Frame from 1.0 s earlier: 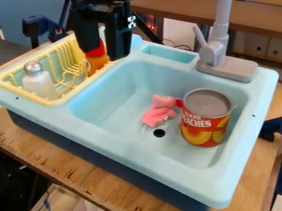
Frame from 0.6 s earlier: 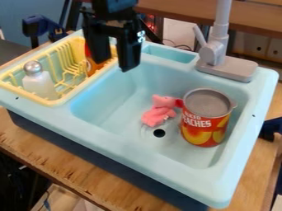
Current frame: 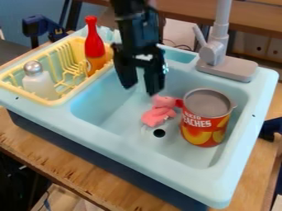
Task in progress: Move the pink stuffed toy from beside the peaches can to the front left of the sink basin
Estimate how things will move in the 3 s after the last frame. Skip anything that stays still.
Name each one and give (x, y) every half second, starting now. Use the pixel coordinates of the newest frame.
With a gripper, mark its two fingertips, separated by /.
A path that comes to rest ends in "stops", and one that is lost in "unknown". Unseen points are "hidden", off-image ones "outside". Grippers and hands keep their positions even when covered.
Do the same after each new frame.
pink stuffed toy: (160, 110) (161, 110) (160, 110) (149, 107) (134, 120) (134, 132) (132, 133)
black robot gripper: (130, 86)/(155, 93) (137, 99)/(161, 107) (148, 108)/(171, 115) (137, 109)/(152, 114) (119, 123)/(136, 128) (118, 134)/(135, 139) (111, 131)/(142, 141)

